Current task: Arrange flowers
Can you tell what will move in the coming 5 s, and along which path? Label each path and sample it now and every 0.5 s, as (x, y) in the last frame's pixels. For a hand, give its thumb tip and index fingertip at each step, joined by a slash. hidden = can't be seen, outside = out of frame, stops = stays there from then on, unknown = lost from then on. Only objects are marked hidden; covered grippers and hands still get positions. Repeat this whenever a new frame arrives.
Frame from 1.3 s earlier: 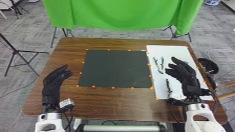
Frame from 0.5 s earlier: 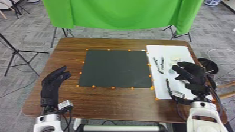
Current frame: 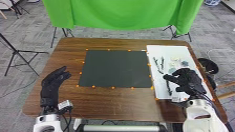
single dark green leafy sprig: (169, 87) (168, 87) (168, 87) (168, 87) (168, 86) (168, 87) (168, 87) (169, 87) (169, 88) (168, 86) (159, 79)
left hand: (71, 75)/(66, 67) (71, 75)/(66, 67) (72, 76)/(67, 67) (72, 76)/(68, 67) (73, 76)/(68, 67) (74, 77)/(69, 68) (74, 77)/(70, 68) (75, 77)/(71, 68) (76, 78)/(72, 68) (76, 78)/(72, 68) (71, 77)/(66, 67)
right hand: (176, 90)/(164, 76) (173, 90)/(166, 80) (171, 91)/(169, 83) (168, 92)/(172, 87) (167, 90)/(171, 86) (166, 90)/(171, 86) (165, 90)/(171, 87) (165, 90)/(170, 87) (165, 92)/(168, 86) (166, 90)/(169, 85) (158, 83)/(162, 79)

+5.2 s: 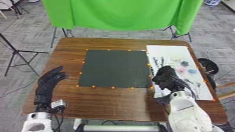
single dark green leafy sprig: (154, 76) (130, 68) (105, 61) (97, 68) (96, 73) (96, 76) (97, 78) stops
left hand: (68, 77)/(62, 67) (60, 73)/(56, 64) (53, 69)/(50, 61) (55, 71)/(53, 64) (60, 73)/(58, 65) (60, 73)/(59, 67) (58, 74)/(56, 68) stops
right hand: (153, 80)/(156, 76) (129, 71)/(131, 67) (106, 63)/(106, 58) (97, 70)/(97, 66) (97, 76)/(97, 72) (98, 78)/(97, 75) (98, 81)/(98, 77) (98, 81)/(97, 77) (97, 83)/(93, 76) (98, 83)/(88, 75) (108, 78)/(96, 68)

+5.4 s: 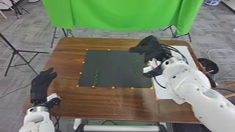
branching light green sprig: hidden (192, 87) (192, 87) (192, 87) (194, 87) (192, 77) (157, 69) (128, 68) (115, 71) (110, 73) (107, 74)
left hand: (57, 74)/(53, 68) (57, 74)/(53, 68) (57, 75)/(54, 69) (58, 75)/(54, 69) (58, 75)/(55, 69) (59, 76)/(55, 69) (59, 76)/(55, 69) (60, 76)/(56, 69) (61, 76)/(57, 69) (63, 76)/(59, 68) (64, 76)/(60, 68)
right hand: (145, 62)/(129, 50) (199, 72)/(184, 59) (199, 86)/(188, 78) (198, 92)/(186, 85) (198, 91)/(193, 87) (198, 83)/(193, 76) (164, 74)/(159, 67) (135, 72)/(130, 66) (121, 75)/(116, 70) (116, 78)/(112, 72) (113, 79)/(109, 74)

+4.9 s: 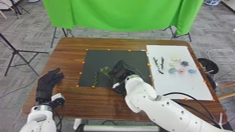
right hand: (113, 79)/(109, 73) (112, 80)/(108, 74) (112, 80)/(108, 74) (112, 79)/(107, 72) (114, 79)/(107, 71) (120, 77)/(112, 69) (121, 80)/(114, 72) (118, 84)/(111, 76) (119, 83)/(111, 75) (134, 72)/(123, 61) (151, 62)/(140, 55)

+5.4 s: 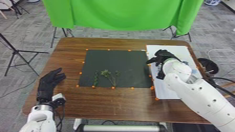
V-shaped dark green sprig: (159, 65) (159, 65) (159, 66) (157, 67) (152, 68) (146, 67) (140, 67) (134, 72) (129, 78) stops
right hand: (156, 66)/(146, 63) (158, 67)/(150, 64) (159, 69)/(154, 66) (156, 70)/(154, 68) (153, 71)/(150, 68) (150, 67)/(147, 63) (147, 64)/(142, 59) (141, 69)/(136, 64) (135, 74)/(130, 69) stops

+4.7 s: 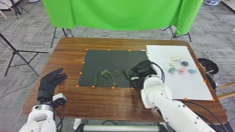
right hand: (135, 76)/(131, 70) (133, 76)/(130, 71) (131, 77)/(129, 72) (133, 75)/(129, 69) (133, 75)/(129, 69) (133, 77)/(130, 71) (132, 79)/(129, 73) (133, 78)/(129, 72) (144, 75)/(137, 68) (168, 69)/(156, 63) (177, 71)/(164, 66)

